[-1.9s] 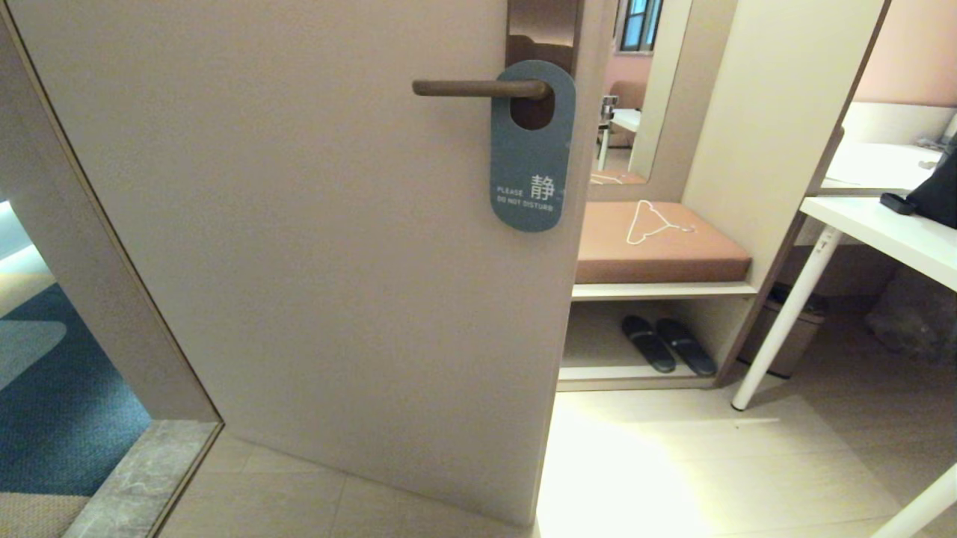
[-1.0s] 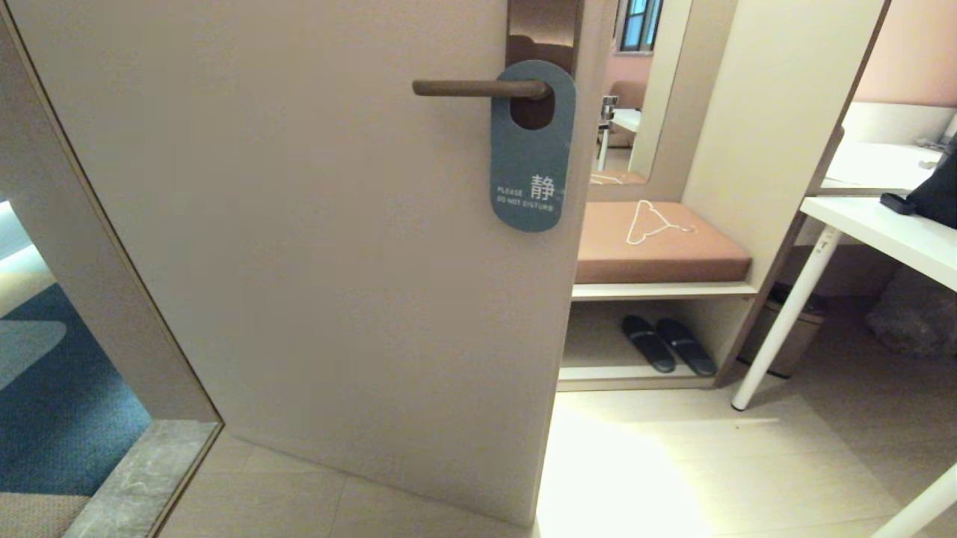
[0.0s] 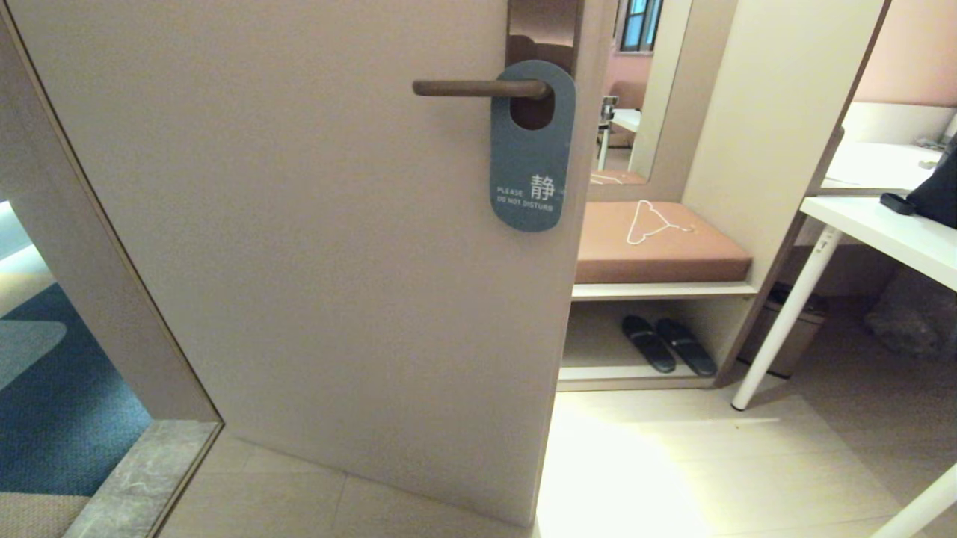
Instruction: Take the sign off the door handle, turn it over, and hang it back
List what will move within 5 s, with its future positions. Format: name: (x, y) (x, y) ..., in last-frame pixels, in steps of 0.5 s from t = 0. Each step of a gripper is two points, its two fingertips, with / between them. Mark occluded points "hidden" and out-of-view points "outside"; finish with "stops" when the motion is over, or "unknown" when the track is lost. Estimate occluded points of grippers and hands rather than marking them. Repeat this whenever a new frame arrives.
robot's right gripper: outside outside outside outside outside outside (854, 203)/(854, 202) (719, 147)/(720, 146) (620, 184)/(633, 172) (595, 197)/(623, 174) (568, 183)/(603, 161)

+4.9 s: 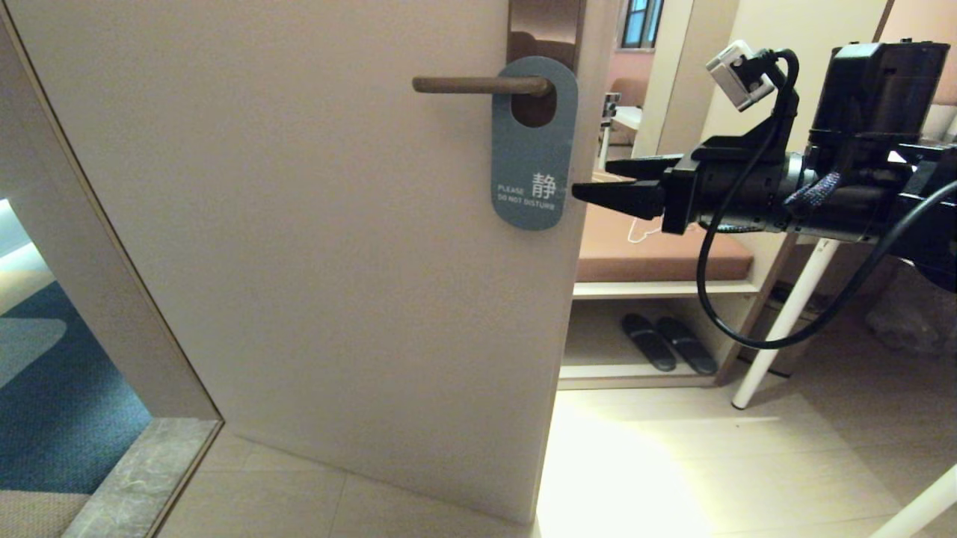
robot's right gripper: (572, 184)/(607, 161) (554, 189)/(591, 166) (542, 184)/(575, 162) (535, 190)/(565, 166) (519, 182)/(550, 159) (505, 186)/(537, 163) (493, 195)/(525, 170) (493, 192)/(525, 167) (507, 176)/(519, 167) (515, 169)/(516, 169) (520, 174)/(521, 173)

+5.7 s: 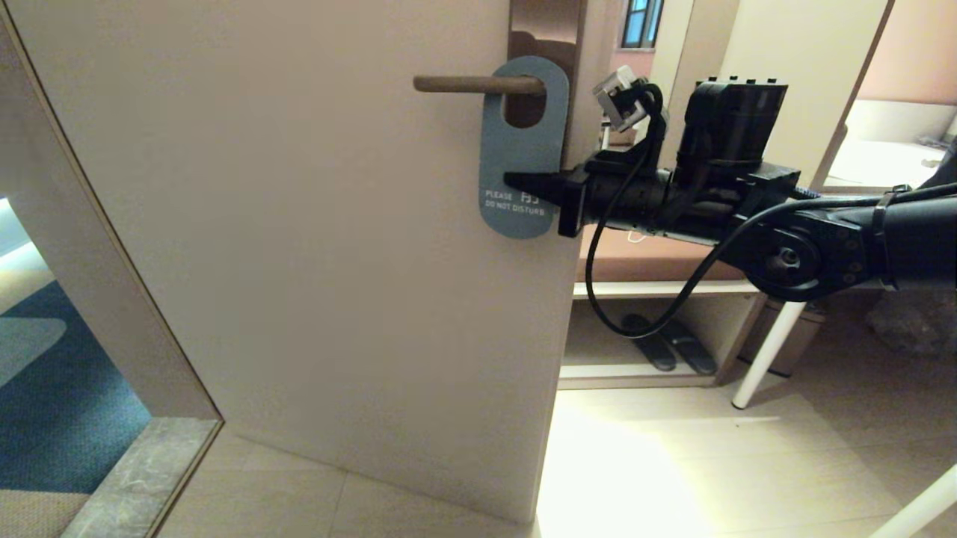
blue do-not-disturb sign: (523, 146) (523, 142) (510, 143) (495, 137) (479, 130) (465, 124) (460, 118) (451, 114) (443, 113) (436, 111) (431, 128)
robot's right gripper: (504, 173)/(505, 173) (506, 169)/(507, 168) (494, 169)/(495, 168) (476, 155)/(478, 155) (456, 150)/(458, 149) (452, 149)/(454, 148) (447, 135)/(449, 135) (437, 141)/(439, 141) (424, 128)/(427, 128) (412, 132)/(415, 132) (412, 149)/(414, 149)

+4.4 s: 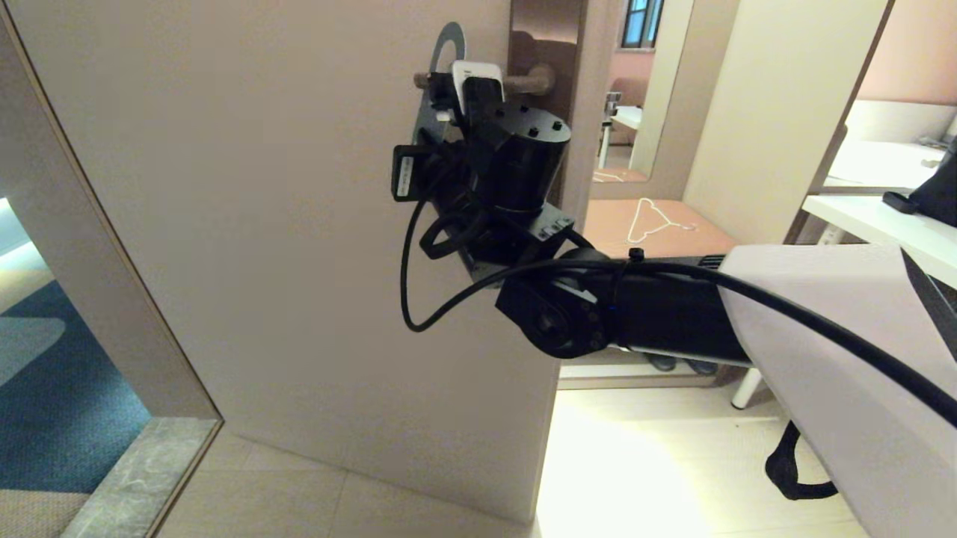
blue do-not-disturb sign: (437, 108) (432, 124) (423, 134) (407, 132) (389, 136) (388, 147) (410, 164) (428, 196) (439, 233) (448, 265) (457, 294)
robot's right gripper: (417, 128)/(419, 128) (412, 147)/(414, 147) (412, 154)/(414, 154) (390, 150)/(393, 150) (382, 143)/(384, 143) (379, 181)/(381, 180) (411, 184)/(413, 183) (424, 230)/(427, 228) (434, 265)/(436, 263) (440, 303)/(441, 301) (452, 331)/(453, 329)

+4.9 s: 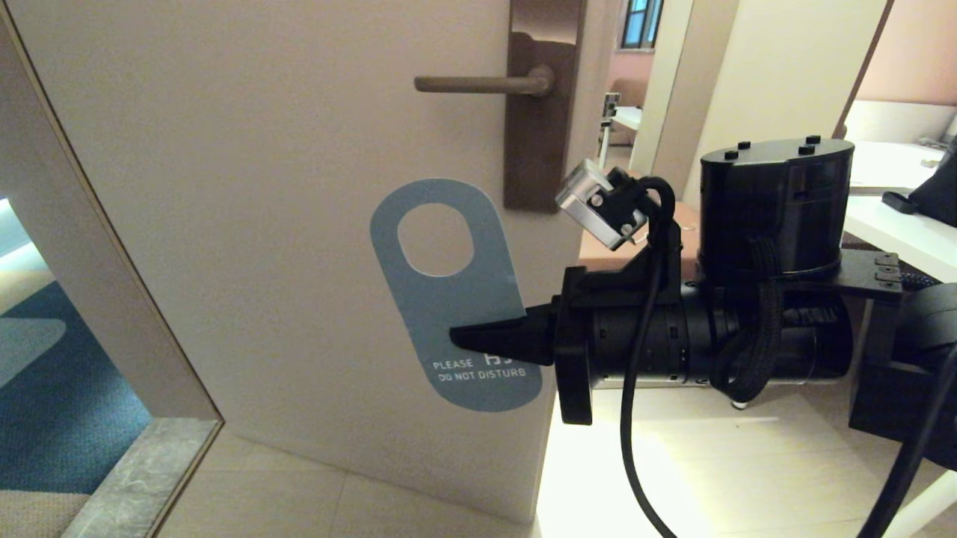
blue do-not-disturb sign: (456, 294) (460, 293) (472, 276) (479, 277) (483, 277) (480, 269) (469, 265) (457, 272) (452, 279) stops
robot's left gripper: outside outside (121, 494)/(122, 496) (281, 418)/(282, 419) (317, 328)/(318, 329) (353, 382)/(353, 383) (374, 343)/(374, 344) (389, 362)/(389, 364) (384, 396)/(385, 398) (380, 381)/(386, 419) (383, 364)/(393, 419)
robot's right gripper: (449, 330)/(451, 327) (455, 331)/(456, 328) (464, 304)/(466, 302) (471, 318)/(472, 316) (477, 312)/(479, 310) (473, 307)/(474, 305) (458, 295)/(459, 294) (445, 312)/(446, 310) (443, 314)/(444, 312) (442, 317)/(443, 315) (436, 312)/(437, 310)

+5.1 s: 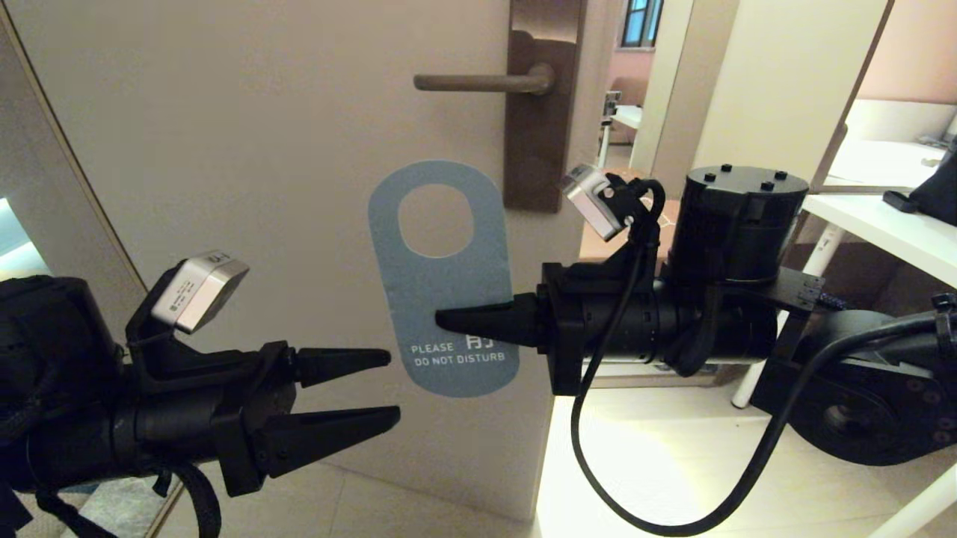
blue do-not-disturb sign: (443, 278) (438, 270) (431, 257) (411, 261) (401, 264) (399, 266) (398, 269) (398, 271) (394, 273) stops
robot's left gripper: (385, 361)/(396, 416) (405, 324)/(421, 377) (427, 342)/(445, 402) (436, 335)/(456, 391) (440, 334)/(460, 389) (440, 337)/(461, 388) (441, 339)/(462, 391) (441, 332)/(461, 386) (441, 329)/(461, 385) (451, 349)/(456, 364) (454, 356)/(456, 361)
robot's right gripper: (435, 313)/(436, 311) (429, 307)/(430, 305) (422, 294)/(423, 292) (399, 301)/(401, 299) (393, 305)/(394, 303) (392, 303)/(394, 301) (391, 305)/(392, 303) (390, 306)/(391, 305) (385, 310)/(386, 308) stops

